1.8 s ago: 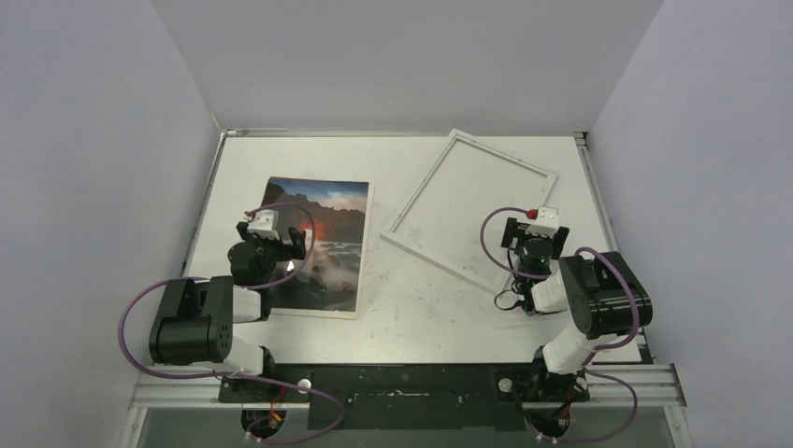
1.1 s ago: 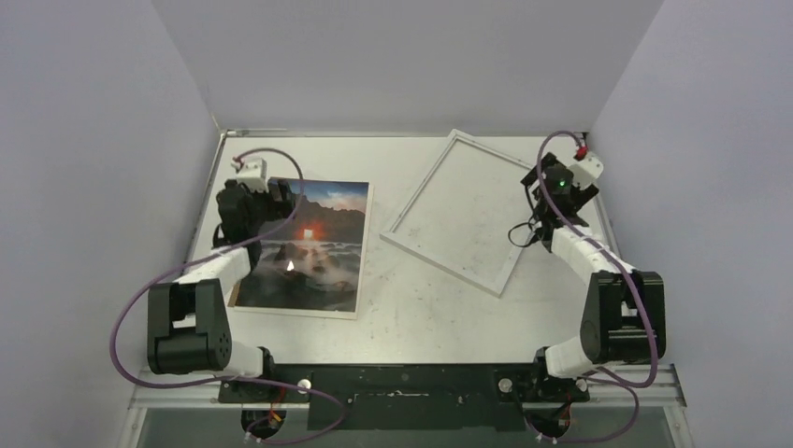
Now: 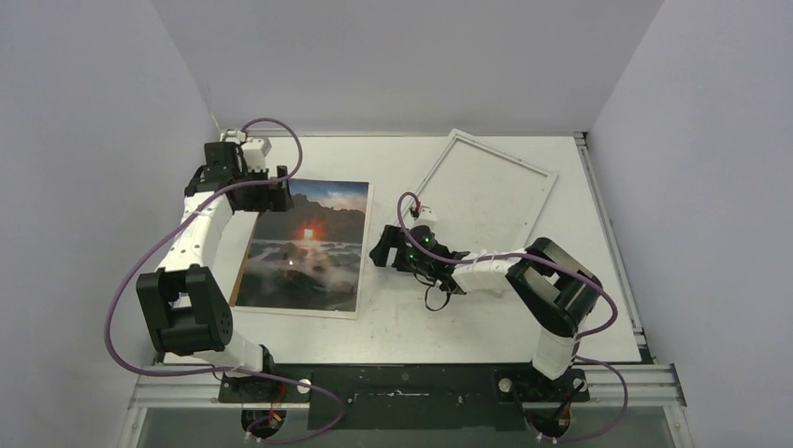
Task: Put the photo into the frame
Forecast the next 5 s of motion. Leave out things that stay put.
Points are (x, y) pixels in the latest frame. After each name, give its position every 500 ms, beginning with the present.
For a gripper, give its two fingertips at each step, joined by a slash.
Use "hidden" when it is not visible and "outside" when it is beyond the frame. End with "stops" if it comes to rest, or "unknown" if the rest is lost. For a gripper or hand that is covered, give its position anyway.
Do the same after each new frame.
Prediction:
clear plastic sheet: (466, 213) (466, 213) (459, 201) (422, 189) (377, 203) (363, 227) (361, 232) (366, 234) (380, 214) (393, 201) (396, 195)
robot's left gripper: (260, 204)/(293, 204) (260, 210)/(294, 210) (262, 207)/(295, 209) (278, 191)/(309, 202) (306, 146)/(323, 187) (310, 173)/(322, 221) (322, 189)/(331, 229) (330, 209)/(331, 214) (335, 201)/(336, 203) (334, 191)/(334, 193) (335, 187)/(335, 189)
robot's right gripper: (371, 254)/(400, 258) (377, 256)/(382, 257) (379, 228)/(382, 228) (412, 181)/(414, 180) (395, 190)/(397, 187) (395, 205)/(396, 201) (398, 202)/(400, 198) (401, 193)/(403, 189) (405, 168)/(440, 141) (450, 198)/(470, 189) (438, 217)/(445, 204)

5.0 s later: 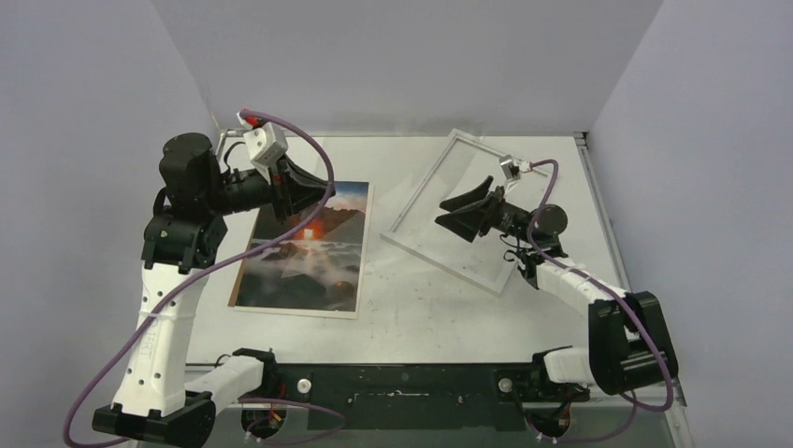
white picture frame: (473, 208) (473, 208) (473, 208) (473, 208) (473, 208) (473, 208) (473, 208) (473, 208) (470, 208) (446, 219) (440, 225)
clear plastic sheet: (396, 194) (394, 188) (394, 185) (394, 181) (431, 188) (480, 194) (511, 201) (527, 207) (529, 208) (512, 204) (476, 204)
robot's left gripper: (335, 187)/(336, 189) (333, 188)/(334, 190) (332, 187)/(333, 189) (329, 173)/(331, 176) (312, 152)/(344, 173) (358, 178)/(386, 199) (389, 187)/(413, 207) (402, 190)/(421, 203) (404, 201)/(410, 204) (374, 228)/(381, 229) (375, 247)/(386, 247)
robot's right gripper: (437, 217)/(441, 203) (441, 208)/(439, 196) (430, 207)/(428, 188) (439, 202)/(439, 200) (459, 164)/(461, 164) (503, 170)/(505, 171) (541, 159)/(545, 159) (557, 155)/(560, 156) (557, 157)/(560, 157) (531, 154)/(535, 155) (480, 149)/(483, 149)

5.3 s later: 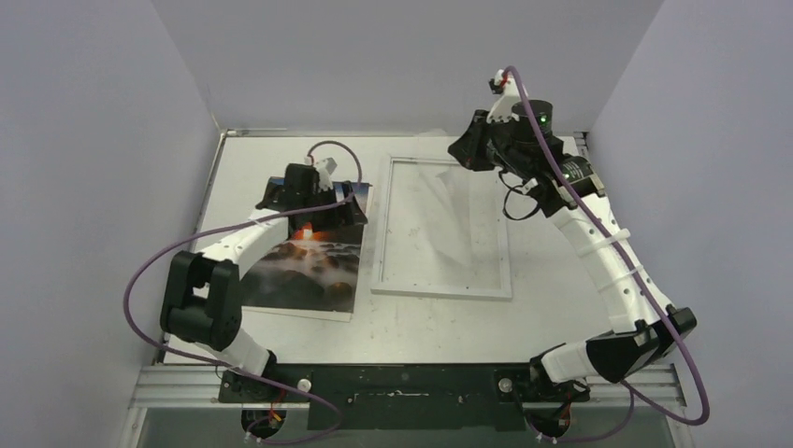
clear plastic sheet: (449, 204) (440, 209) (433, 213) (430, 217) (435, 217) (440, 220) stops
robot's left gripper: (342, 226)/(367, 221) (311, 215)/(335, 211) (312, 224)/(337, 222) (314, 228)/(339, 226) (310, 227)/(335, 225) (302, 226)/(328, 223) stops
robot's right gripper: (449, 149)/(452, 149) (425, 146)/(428, 146) (457, 209)/(459, 210) (410, 155)/(412, 155) (438, 162)/(441, 163) (454, 197)/(456, 198) (464, 202)/(466, 203) (467, 204)/(470, 205) stops

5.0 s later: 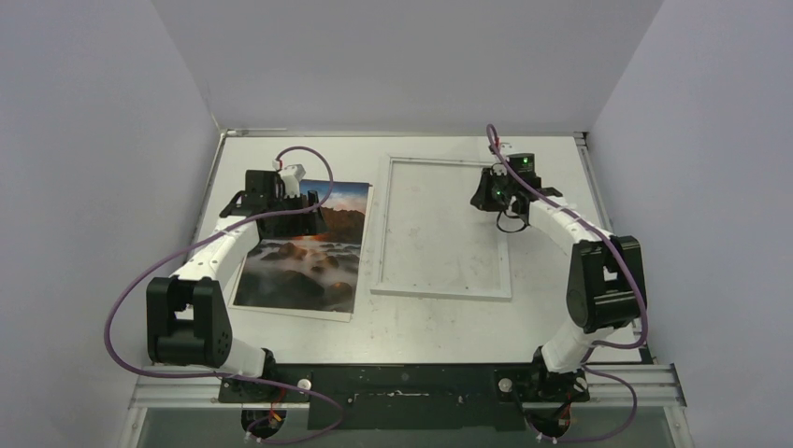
robot's left gripper: (303, 230)/(328, 229) (303, 231)/(328, 230) (304, 232)/(328, 231) (305, 233)/(329, 233) (307, 234)/(331, 233) (321, 237)/(345, 240) stops
robot's right gripper: (472, 201)/(474, 201) (472, 197)/(474, 197) (471, 198)/(473, 198) (471, 198)/(473, 197) (471, 197)/(473, 196) (469, 199)/(474, 198) (462, 201)/(482, 199) (463, 207)/(490, 204) (466, 209)/(496, 205) (469, 210)/(501, 206) (483, 196)/(498, 196)

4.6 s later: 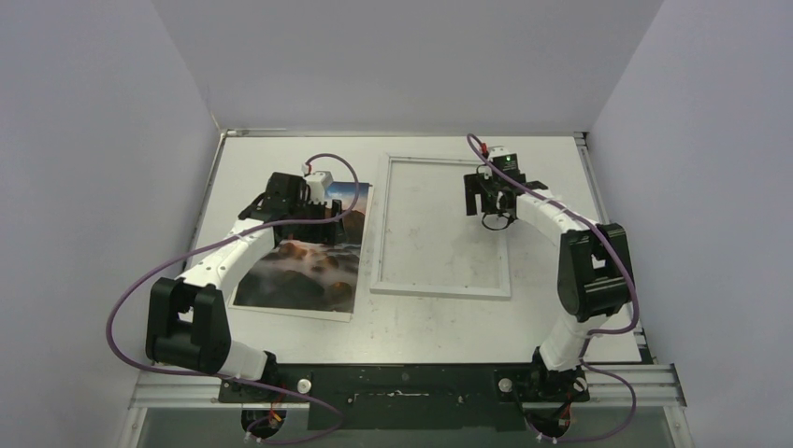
robot's right gripper: (470, 209)/(501, 205) (489, 185)/(495, 185) (490, 186)/(492, 186) (489, 189)/(492, 189) (489, 195)/(492, 195) (486, 199)/(492, 199) (484, 198)/(487, 198) (494, 230)/(497, 230) (494, 240)/(496, 240) stops

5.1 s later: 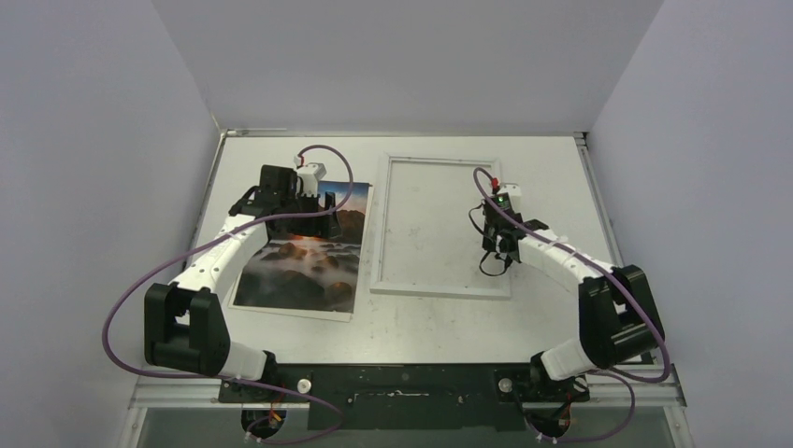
robot's left gripper: (317, 229)/(341, 232) (317, 229)/(341, 232) (317, 229)/(341, 232) (316, 228)/(340, 231) (315, 228)/(339, 231) (316, 228)/(339, 231) (316, 228)/(339, 231) (315, 226)/(339, 229) (313, 227)/(337, 229) (309, 227)/(333, 230) (300, 228)/(324, 230)
robot's right gripper: (493, 243)/(496, 243) (498, 262)/(501, 262) (496, 269)/(499, 269) (488, 273)/(491, 273) (482, 273)/(485, 273) (470, 273)/(473, 273) (469, 275)/(472, 275) (474, 226)/(480, 227) (479, 182)/(483, 183) stops

